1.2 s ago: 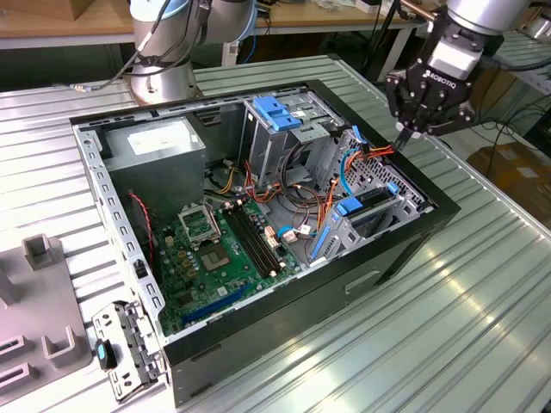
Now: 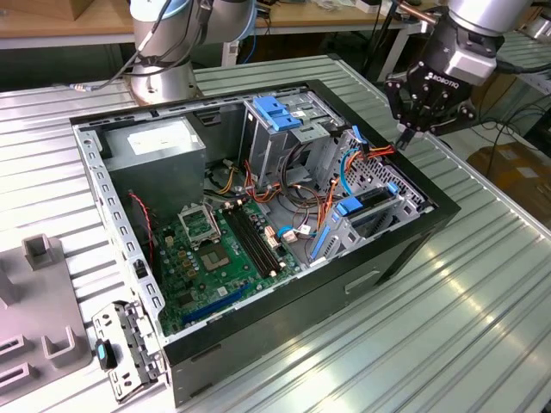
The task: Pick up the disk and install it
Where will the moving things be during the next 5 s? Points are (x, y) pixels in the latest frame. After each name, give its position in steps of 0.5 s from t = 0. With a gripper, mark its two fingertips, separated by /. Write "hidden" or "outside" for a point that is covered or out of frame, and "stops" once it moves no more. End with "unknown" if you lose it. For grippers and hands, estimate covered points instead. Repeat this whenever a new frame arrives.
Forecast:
gripper: (401, 142)/(401, 142) (401, 139)/(402, 140) (401, 139)/(402, 139) (399, 139)/(403, 140) (394, 139)/(407, 142) (393, 141)/(405, 144) (391, 143)/(403, 145) (390, 144)/(402, 146) (390, 145)/(400, 146) (394, 143)/(398, 144) (397, 138)/(401, 139)

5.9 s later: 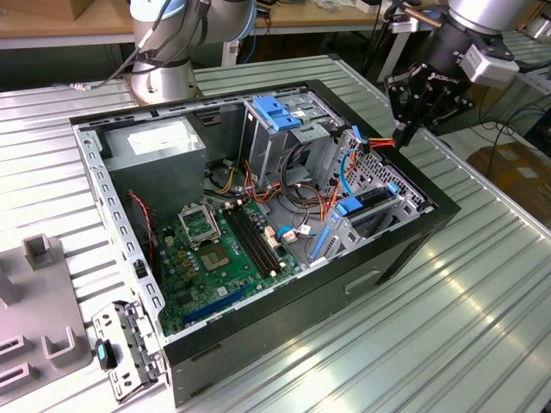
black SATA power connector: (398, 144) (395, 145) (391, 146) (388, 148) (386, 149) (385, 150) (385, 151) stops
gripper: (398, 137)/(402, 138) (397, 138)/(401, 139) (393, 140)/(397, 141) (387, 142)/(391, 143) (386, 143)/(390, 144) (386, 144)/(390, 145) (386, 145)/(391, 146) stops

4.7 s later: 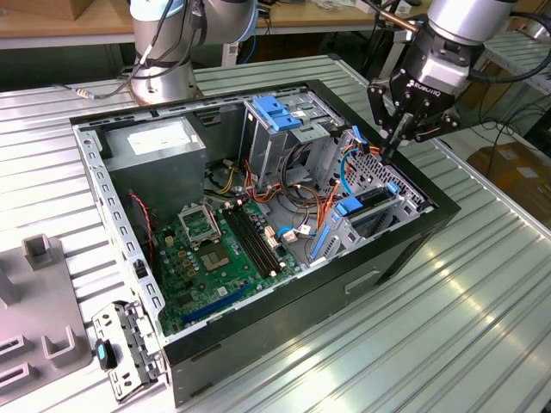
black SATA power connector: (384, 155) (383, 155) (383, 156) (382, 156) (381, 156) (380, 156) (379, 157) (378, 159) (377, 161) stops
gripper: (385, 148)/(389, 150) (385, 149)/(389, 151) (385, 149)/(389, 151) (385, 149)/(389, 152) (382, 150)/(386, 153) (382, 151)/(386, 153) (381, 152)/(385, 155) (380, 153)/(383, 156) (380, 154)/(383, 157) (379, 156)/(383, 159) (378, 159)/(382, 162)

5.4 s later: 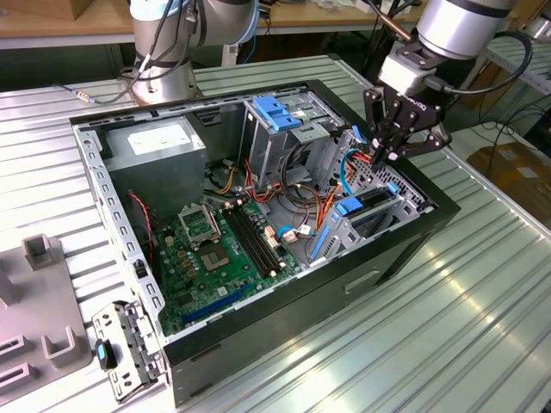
black SATA power connector: (375, 165) (376, 167) (377, 170) (380, 175) (380, 178) (379, 179) stops
gripper: (379, 160)/(382, 163) (380, 164)/(383, 166) (380, 165)/(383, 168) (384, 170)/(387, 173) (383, 173)/(387, 176) (382, 175)/(386, 178) (379, 177)/(383, 180) stops

